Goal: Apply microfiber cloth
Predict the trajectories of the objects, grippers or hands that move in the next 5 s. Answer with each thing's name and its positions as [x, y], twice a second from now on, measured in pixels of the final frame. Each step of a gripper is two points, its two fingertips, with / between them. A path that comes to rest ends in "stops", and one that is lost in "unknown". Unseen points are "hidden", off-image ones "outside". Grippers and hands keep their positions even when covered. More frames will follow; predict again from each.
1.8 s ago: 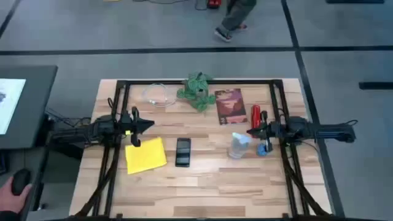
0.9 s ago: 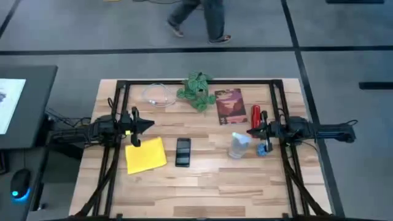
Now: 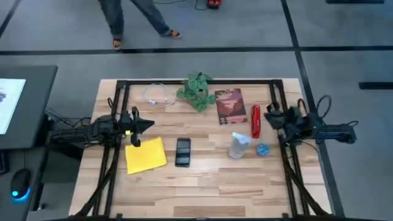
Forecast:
clear spray bottle: [239, 145] [239, 145] [239, 145] [236, 148] [233, 174] [230, 194] [227, 197] [225, 200] stops
left gripper: [154, 123]/[154, 122] [154, 123]/[154, 122] [154, 123]/[154, 122] [154, 123]/[154, 122] [154, 123]/[154, 122] [154, 123]/[154, 122] [155, 123]/[155, 122] [155, 125]/[155, 123] [148, 121]/[148, 119] [141, 114]/[141, 112] [138, 115]/[138, 113]
right gripper: [264, 114]/[264, 116] [256, 115]/[256, 117] [244, 125]/[245, 139] [236, 137]/[240, 147] [232, 166]/[237, 172] [228, 187]/[235, 193] [223, 190]/[233, 197] [215, 185]/[226, 194] [191, 146]/[198, 157] [171, 134]/[175, 145] [164, 139]/[167, 148]

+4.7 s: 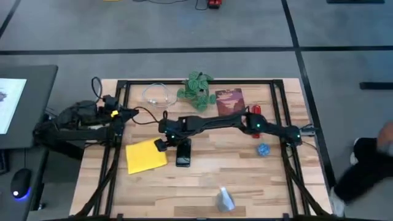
yellow microfiber cloth: [146, 155] [146, 155] [146, 155] [149, 148] [169, 132] [189, 129] [205, 140] [217, 148] [220, 151] stops
left gripper: [139, 112]/[139, 110] [138, 117]/[138, 115] [138, 121]/[138, 119] [138, 122]/[138, 121] [139, 122]/[139, 120] [139, 122]/[139, 120] [139, 122]/[139, 120] [139, 122]/[139, 120] [145, 125]/[145, 123] [156, 135]/[156, 133] [167, 146]/[167, 144]
right gripper: [165, 138]/[168, 149] [164, 141]/[166, 148] [163, 144]/[165, 148] [165, 137]/[166, 139] [180, 123]/[181, 125] [199, 125]/[201, 126] [212, 139]/[214, 140] [222, 148]/[226, 152] [213, 140]/[218, 148] [197, 136]/[201, 145] [184, 139]/[188, 147]

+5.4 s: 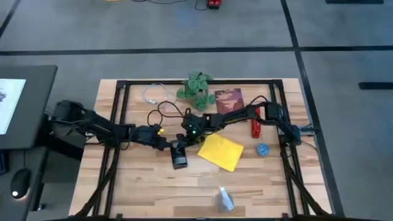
black smartphone: [179, 154] [177, 155] [178, 155] [175, 154] [170, 153] [174, 152] [180, 150] [186, 138] [200, 127] [210, 122] [210, 123]
left gripper: [172, 146]/[172, 144] [169, 147]/[169, 144] [174, 151]/[174, 147] [173, 152]/[173, 148] [165, 151]/[166, 146] [170, 151]/[171, 146] [170, 147]/[170, 144] [172, 140]/[172, 138] [187, 133]/[187, 128] [200, 128]/[199, 121] [205, 126]/[205, 121]
right gripper: [178, 142]/[181, 148] [176, 142]/[179, 148] [177, 142]/[179, 148] [177, 143]/[179, 148] [177, 143]/[178, 148] [177, 144]/[179, 148] [180, 143]/[182, 146] [185, 133]/[186, 136] [200, 123]/[201, 126] [214, 125]/[216, 128] [222, 138]/[227, 144]

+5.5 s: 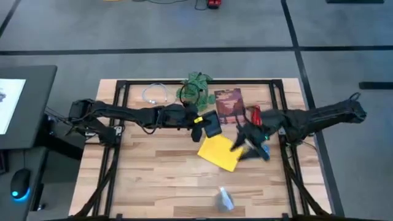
clear spray bottle: [225, 200] [224, 200] [223, 201] [220, 202] [219, 201] [217, 200] [221, 189] [229, 179] [229, 178] [230, 176] [230, 173]
black smartphone: [211, 124] [210, 128] [209, 131] [208, 132] [207, 132] [206, 131] [207, 131] [209, 127] stops
left gripper: [211, 123]/[210, 121] [210, 127]/[210, 125] [210, 130]/[209, 128] [209, 131]/[208, 129] [208, 131]/[208, 129] [208, 130]/[208, 128] [209, 130]/[208, 128] [210, 127]/[209, 125] stops
right gripper: [230, 150]/[238, 160] [229, 179]/[236, 190] [226, 195]/[232, 208] [222, 194]/[227, 207] [219, 191]/[227, 205] [212, 193]/[219, 208] [218, 185]/[221, 197] [226, 174]/[223, 184] [226, 170]/[222, 187] [225, 166]/[221, 184] [225, 161]/[221, 178]

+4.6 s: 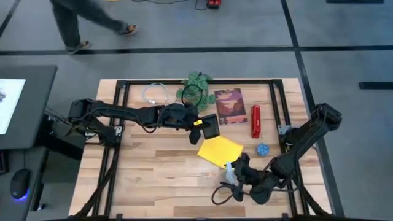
clear spray bottle: [230, 176] [229, 173] [228, 173] [228, 172] [229, 169] [235, 166] [251, 160] [259, 160] stops
yellow microfiber cloth: [220, 152] [220, 152] [220, 152] [220, 151] [220, 151] [221, 148] [224, 144] stops
black smartphone: [209, 126] [211, 127] [212, 131] [212, 130] [211, 131] [210, 131] [210, 132] [209, 133] [206, 131] [189, 135] [181, 139]
left gripper: [210, 126]/[209, 124] [211, 126]/[210, 124] [212, 130]/[211, 128] [212, 130]/[211, 128] [211, 130]/[210, 128] [211, 131]/[210, 129] [210, 131]/[210, 129] [209, 132]/[209, 130] [207, 130]/[206, 128] [192, 134]/[192, 131] [182, 138]/[182, 135]
right gripper: [225, 165]/[220, 183] [225, 160]/[221, 178] [222, 161]/[220, 179] [224, 160]/[221, 175] [229, 158]/[224, 169] [235, 157]/[228, 165] [253, 152]/[248, 160] [265, 155]/[259, 165] [260, 144]/[255, 158] [232, 130]/[227, 145] [213, 140]/[216, 153]

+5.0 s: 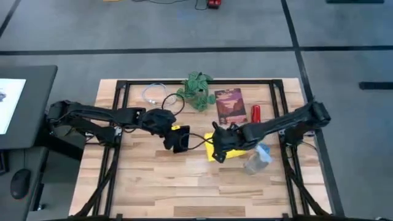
yellow microfiber cloth: [225, 144] [226, 144] [219, 147] [197, 133] [191, 129] [188, 126] [186, 125] [185, 120] [184, 119] [184, 124] [185, 129]
black smartphone: [181, 139] [173, 139] [173, 138] [177, 132] [180, 124] [182, 124] [180, 128] [179, 130] [181, 130] [182, 133] [183, 138]
left gripper: [182, 138]/[182, 135] [174, 138]/[174, 136] [174, 137]/[174, 134] [178, 129]/[177, 127] [180, 121]/[180, 119] [181, 121]/[181, 118] [178, 124]/[178, 122] [177, 126]/[177, 123] [178, 126]/[178, 123] [179, 130]/[179, 127] [181, 135]/[181, 133]
right gripper: [213, 140]/[216, 153] [212, 149]/[214, 152] [206, 144]/[208, 147] [195, 132]/[195, 134] [189, 129]/[189, 131] [184, 128]/[184, 131] [181, 128]/[182, 130] [176, 120]/[177, 122] [175, 117]/[176, 120] [177, 124]/[177, 126] [175, 128]/[176, 131]

